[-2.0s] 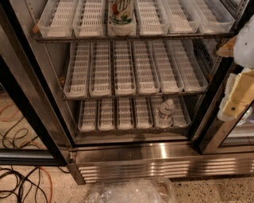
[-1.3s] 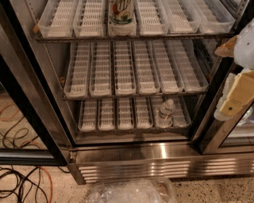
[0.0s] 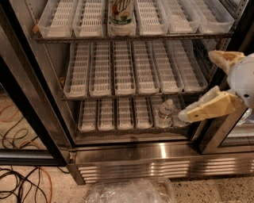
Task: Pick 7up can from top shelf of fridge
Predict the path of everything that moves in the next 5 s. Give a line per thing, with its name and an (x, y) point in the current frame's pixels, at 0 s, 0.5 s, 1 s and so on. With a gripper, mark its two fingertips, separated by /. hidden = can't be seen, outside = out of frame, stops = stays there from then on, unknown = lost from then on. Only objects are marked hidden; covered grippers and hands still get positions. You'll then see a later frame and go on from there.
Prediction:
robot gripper: (180, 116)/(209, 54) (177, 111)/(208, 50) (171, 108)/(208, 51) (161, 103)/(206, 50) (151, 94)/(201, 44) (140, 85)/(196, 39) (135, 82)/(193, 37) (131, 76)/(189, 35) (127, 71)/(186, 31) (125, 65)/(184, 27) (123, 57)/(181, 21)

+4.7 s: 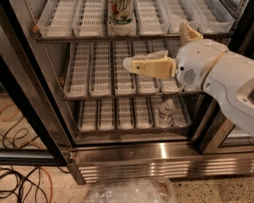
robot gripper: (124, 63)/(183, 25) (122, 54)/(180, 19) (120, 45)/(177, 12) (110, 39)/(168, 8) (110, 34)/(159, 8) (114, 29)/(151, 9) (117, 26)/(147, 10) (120, 25)/(143, 11) (125, 22)/(139, 13) (118, 24)/(141, 10) (111, 25)/(144, 7)

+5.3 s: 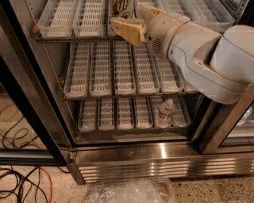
robot gripper: (111, 22)/(138, 8) (110, 21)/(137, 7) (112, 19)/(137, 6) (110, 16)/(136, 4) (107, 12)/(134, 2) (104, 11)/(131, 1) (102, 10)/(129, 1) (102, 10)/(128, 1) stops

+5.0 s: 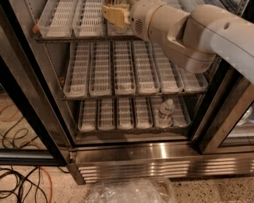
silver 7up can: (118, 10) (119, 7) (119, 5) (120, 3) (120, 3) (120, 3) (120, 4) (121, 12) (123, 18) (125, 24) (132, 29)
robot gripper: (103, 8)/(128, 0) (103, 7)/(128, 0) (103, 5)/(129, 0) (104, 4)/(130, 0) (104, 3)/(131, 0) (103, 4)/(131, 0) (102, 4)/(132, 0) (104, 13)/(135, 2) (105, 21)/(137, 6) (107, 29)/(141, 11) (114, 36)/(148, 16)

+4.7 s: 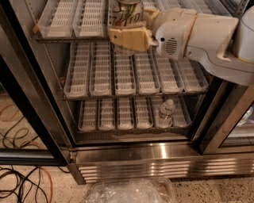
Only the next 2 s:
silver 7up can: (126, 26) (135, 30) (148, 37) (156, 42) (152, 41)
robot gripper: (108, 31)/(142, 13) (117, 39)/(152, 18) (130, 48)/(165, 25) (139, 55)/(173, 29) (137, 54)/(169, 27)

